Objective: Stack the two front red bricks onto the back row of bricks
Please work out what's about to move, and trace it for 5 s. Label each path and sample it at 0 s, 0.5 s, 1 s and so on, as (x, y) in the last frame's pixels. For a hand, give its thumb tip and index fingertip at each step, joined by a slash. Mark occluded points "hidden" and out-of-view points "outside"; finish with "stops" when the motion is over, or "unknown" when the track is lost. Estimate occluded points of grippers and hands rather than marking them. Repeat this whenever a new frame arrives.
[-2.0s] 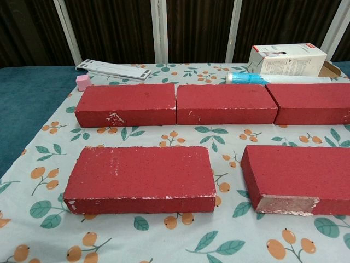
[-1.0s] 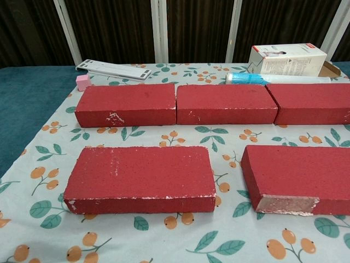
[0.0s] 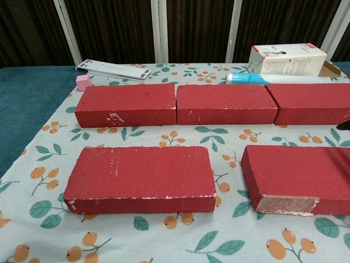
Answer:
red brick with pale patch: (319, 180) (319, 180) (319, 180) (318, 178) (316, 174) (322, 128) (301, 78) (275, 71) (262, 79) (267, 83) (268, 83)
right robot hand: (349, 195)/(337, 128) (343, 202)/(315, 133) (332, 206)/(298, 139) (321, 208)/(287, 144) (317, 204)/(284, 142) (325, 157)/(293, 96) (310, 100)/(276, 53) (273, 86)/(252, 50) (259, 94)/(242, 59) (265, 98)/(248, 64) (266, 98)/(248, 64)

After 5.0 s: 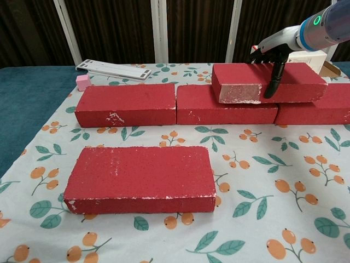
left robot hand: outside outside outside outside outside outside outside outside outside (24, 130)/(80, 78) (75, 156)/(123, 103)
right robot hand: (266, 98)/(248, 64) (266, 99)/(246, 66) (266, 100)/(245, 67) (267, 100)/(244, 68) (269, 100)/(245, 68) (277, 84)/(252, 50) (349, 63)/(339, 22) outside outside outside outside

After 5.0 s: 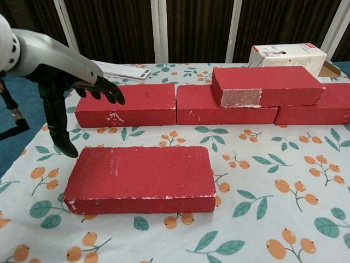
red brick with chipped edges: (142, 180) (142, 180) (142, 180) (142, 180) (142, 180) (141, 180) (139, 168) (138, 110) (143, 79) (144, 62) (153, 76)
left robot hand: (75, 156)/(123, 103) (95, 178)/(135, 123) (110, 189)/(146, 134) (119, 198)/(153, 142) (122, 206)/(155, 147) (120, 206)/(153, 147) (119, 193)/(151, 136) (117, 133)/(148, 80) (124, 97)/(151, 52) (129, 74)/(150, 42) (139, 86)/(159, 56)

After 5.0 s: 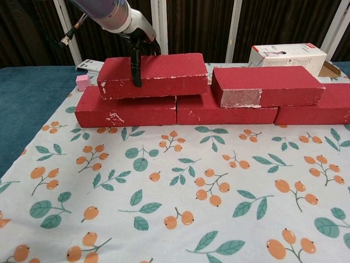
red brick with chipped edges: (153, 76) (155, 79) (156, 79) (162, 83) (166, 85) (170, 87) stops
left robot hand: (139, 86)/(159, 56) (141, 89)/(161, 58) (142, 89)/(162, 59) (148, 92)/(167, 62) (152, 95)/(171, 65) (156, 96)/(174, 66) stops

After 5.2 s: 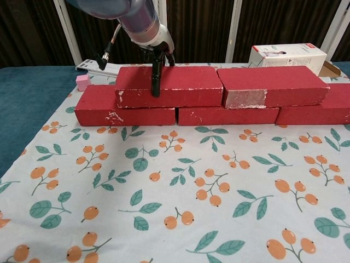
left robot hand: (156, 96)/(172, 66) (155, 96)/(172, 66) (156, 96)/(173, 66) (154, 82)/(170, 49) (109, 83)/(131, 49) (66, 91)/(95, 58) (75, 102)/(104, 75) (83, 105)/(108, 84) (88, 107)/(112, 87) (93, 107)/(118, 85) (95, 107)/(121, 84)

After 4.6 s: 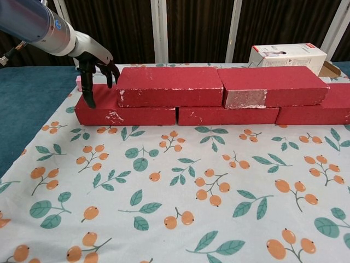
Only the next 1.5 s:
left robot hand: (94, 107)/(119, 84) (95, 107)/(121, 83) (92, 104)/(119, 81) (76, 97)/(104, 73)

